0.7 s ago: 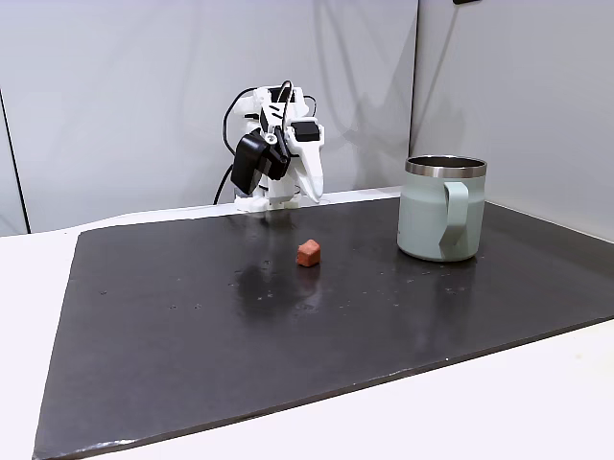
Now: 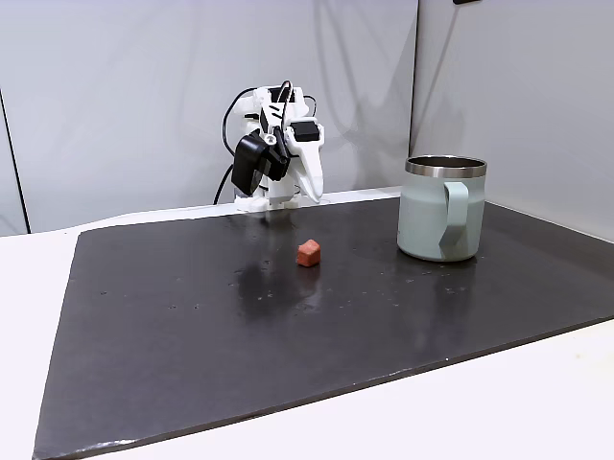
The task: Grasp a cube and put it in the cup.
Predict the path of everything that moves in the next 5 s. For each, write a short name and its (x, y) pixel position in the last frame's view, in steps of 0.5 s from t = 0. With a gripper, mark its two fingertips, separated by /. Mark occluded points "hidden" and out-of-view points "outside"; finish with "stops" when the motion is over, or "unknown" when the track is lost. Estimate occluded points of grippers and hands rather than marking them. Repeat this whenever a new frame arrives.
red cube: (308, 253) (308, 253) (308, 253) (308, 253) (308, 253) (308, 253) (308, 253) (306, 253) (303, 240) (306, 177) (322, 118)
white robot gripper: (315, 200)/(319, 201) (306, 184)/(310, 184) (297, 167)/(301, 166) (299, 212)/(306, 211) (299, 218)/(319, 220) (294, 236)/(319, 244) (290, 253)/(318, 266) (293, 257)/(313, 267) (296, 247)/(309, 252) (298, 185)/(311, 186) (312, 127)/(328, 123)

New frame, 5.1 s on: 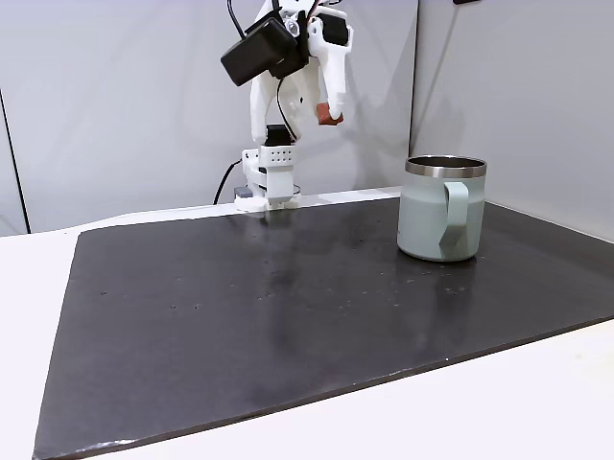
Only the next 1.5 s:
red cube: (329, 113) (412, 114) (440, 126) hidden
white robot gripper: (319, 122)/(335, 118) (401, 122)/(421, 119) (428, 133)/(452, 131) (426, 136)/(461, 126)

